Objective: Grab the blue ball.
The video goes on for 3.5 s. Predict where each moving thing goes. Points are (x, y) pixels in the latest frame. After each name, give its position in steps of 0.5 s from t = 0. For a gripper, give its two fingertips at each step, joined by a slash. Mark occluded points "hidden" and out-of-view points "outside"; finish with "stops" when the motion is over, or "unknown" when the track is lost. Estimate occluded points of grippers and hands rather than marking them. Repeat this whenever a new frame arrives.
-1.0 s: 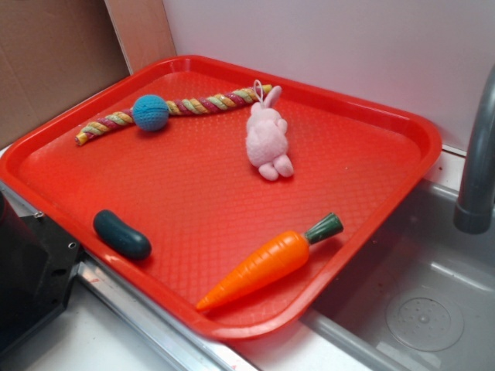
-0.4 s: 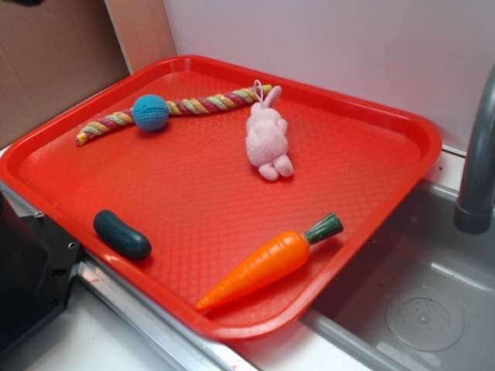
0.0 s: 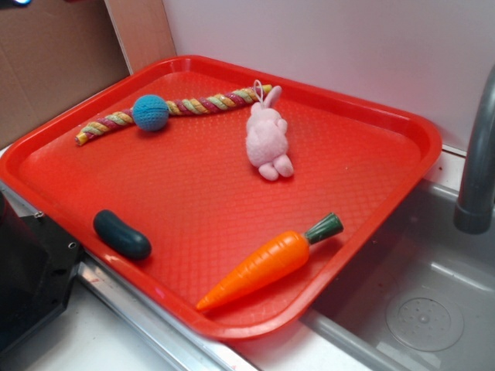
blue crocheted ball: (150, 113) (150, 113) (150, 113) (150, 113) (150, 114) (150, 111) (150, 96) (129, 44)
robot's right gripper: (24, 5)/outside (78, 50)/(141, 31) (102, 94)/(158, 75) (123, 124)/(174, 107) (126, 124)/(170, 111) (140, 118)/(164, 111) (142, 98)/(162, 95) (116, 33)/(134, 32)

